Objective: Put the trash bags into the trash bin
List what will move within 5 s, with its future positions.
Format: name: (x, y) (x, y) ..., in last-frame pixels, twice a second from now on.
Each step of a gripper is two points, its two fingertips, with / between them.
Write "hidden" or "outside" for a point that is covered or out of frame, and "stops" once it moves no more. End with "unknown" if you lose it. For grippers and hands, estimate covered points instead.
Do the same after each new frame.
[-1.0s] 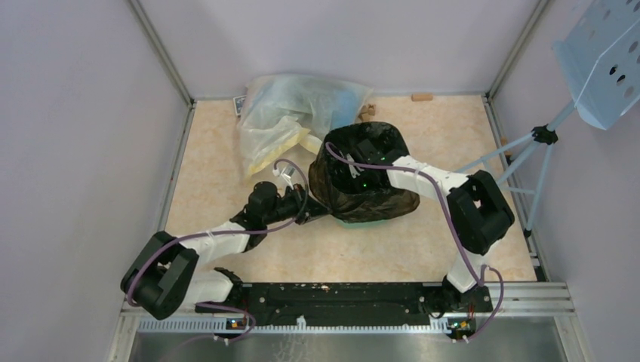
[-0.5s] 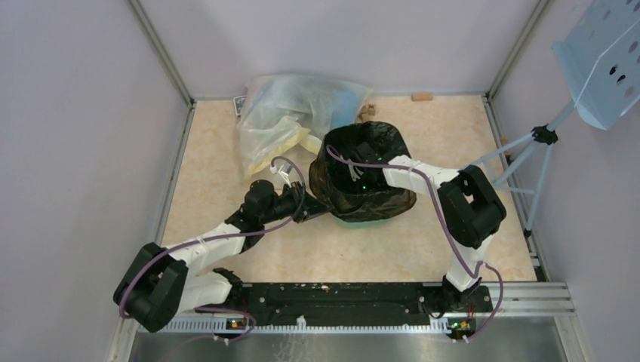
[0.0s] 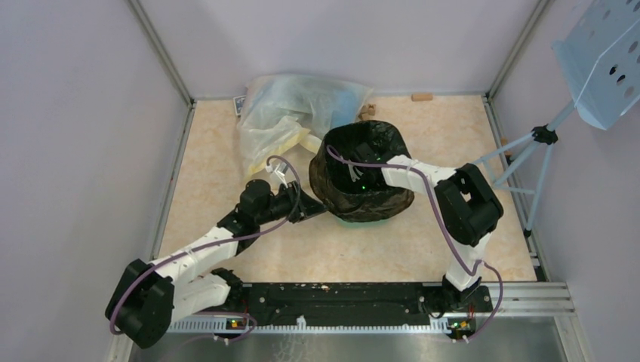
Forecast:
green bin lined with a black trash bag: (362, 173) (362, 173) (362, 173) (362, 173) (364, 173) (382, 173) (375, 156) (355, 142) stops
robot's left gripper: (325, 209)/(328, 207) (321, 206)/(324, 205) (317, 210)/(321, 209) (299, 205)/(305, 205) (290, 206)/(298, 205) (285, 205)/(294, 203) (275, 201)/(285, 198) (268, 201)/(281, 198) (267, 200)/(288, 197) (267, 194)/(292, 195) (261, 191)/(287, 192)
robot's right gripper: (365, 212)/(365, 212) (369, 201)/(369, 201) (360, 176)/(365, 173) (348, 184)/(363, 168) (344, 200)/(350, 192) (350, 174)/(350, 174) (331, 149)/(331, 149) (303, 138)/(321, 122) (353, 141)/(378, 126) (391, 182)/(423, 175) (435, 170)/(465, 181)

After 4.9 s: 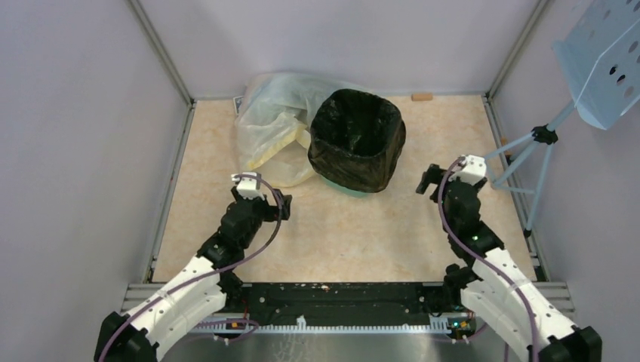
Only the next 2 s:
robot's left gripper: (263, 194)/(289, 195) (238, 182)/(265, 178) (235, 182)/(262, 183) (238, 175)/(263, 178) (239, 175)/(264, 177)

